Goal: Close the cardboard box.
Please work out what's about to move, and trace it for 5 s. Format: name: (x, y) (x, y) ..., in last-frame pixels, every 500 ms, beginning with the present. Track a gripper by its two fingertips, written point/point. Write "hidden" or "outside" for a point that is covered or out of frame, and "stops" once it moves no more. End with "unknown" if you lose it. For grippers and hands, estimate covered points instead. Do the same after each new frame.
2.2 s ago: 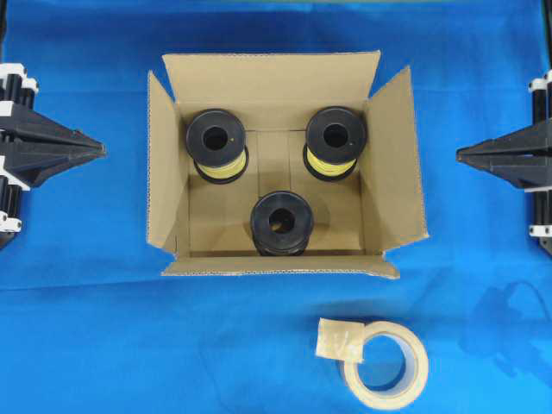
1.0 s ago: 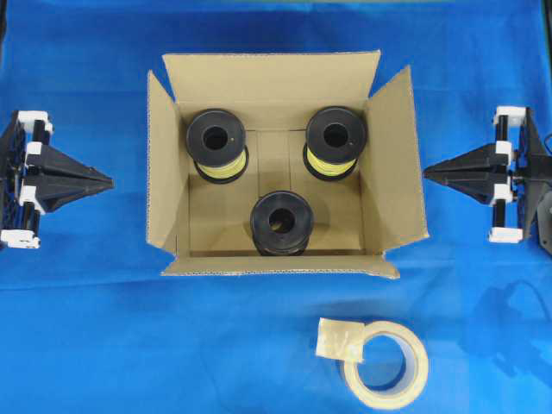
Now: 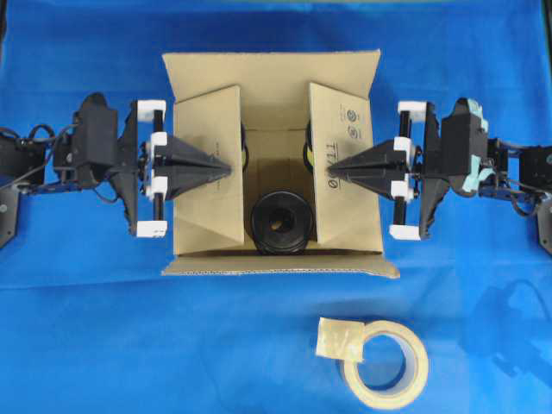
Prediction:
cardboard box: (276, 165) (276, 165) (276, 165) (276, 160) (275, 155) (275, 149) stops
robot's left gripper: (228, 170)/(228, 174) (240, 176)/(240, 179) (257, 176)/(257, 180) (304, 116)/(305, 119) (311, 100)/(312, 104) (311, 106)/(312, 109) (310, 107)/(311, 110) (310, 107)/(311, 111) (309, 108)/(310, 111) stops
robot's right gripper: (334, 174)/(334, 167) (326, 180)/(327, 174) (323, 184)/(324, 178) (317, 188)/(318, 182) (317, 188)/(318, 182) (317, 189)/(318, 183) (345, 187)/(346, 180) (410, 329)/(406, 320) (380, 338)/(377, 330) (360, 271)/(359, 263) (353, 221)/(352, 214)

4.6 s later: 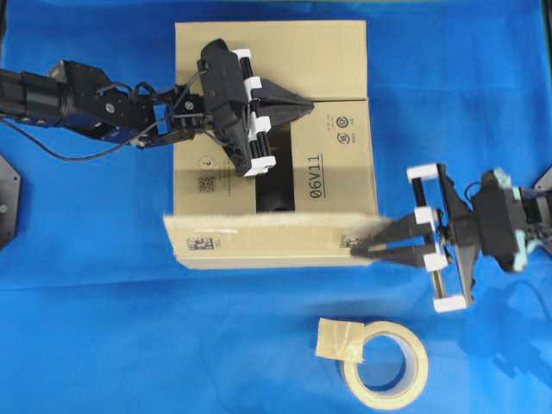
cardboard box: (275, 146) (275, 146) (275, 145) (275, 144) (275, 144) (275, 144) (275, 147) (276, 162) (277, 178) (277, 184) (277, 184)
robot's left gripper: (309, 112)/(309, 115) (309, 112)/(310, 115) (309, 113)/(310, 116) (302, 100)/(303, 103) (288, 8)/(289, 12) outside (273, 6)/(274, 9) (278, 30)/(278, 34) (259, 96)/(260, 100) (239, 137)/(239, 140) (230, 157)/(231, 160)
robot's right gripper: (358, 257)/(357, 249) (350, 219)/(350, 212) (343, 220)/(343, 213) (342, 219)/(342, 213) (342, 220)/(342, 214) (341, 220)/(342, 213) (341, 220)/(341, 213) (340, 218)/(340, 212) (339, 213)/(340, 206) (339, 208)/(339, 202) (338, 199)/(339, 193)

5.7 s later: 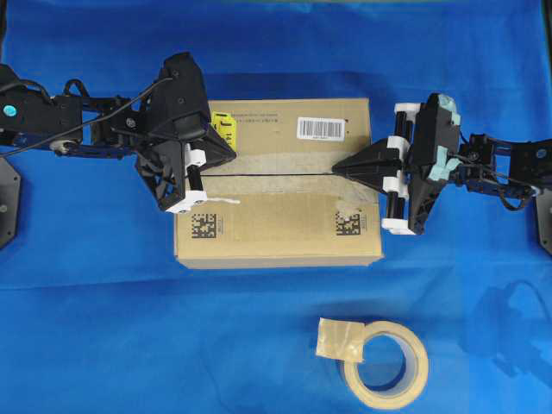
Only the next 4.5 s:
robot's left gripper: (230, 159)/(231, 163) (229, 164)/(229, 167) (197, 163)/(197, 166) (205, 176)/(205, 180) stops

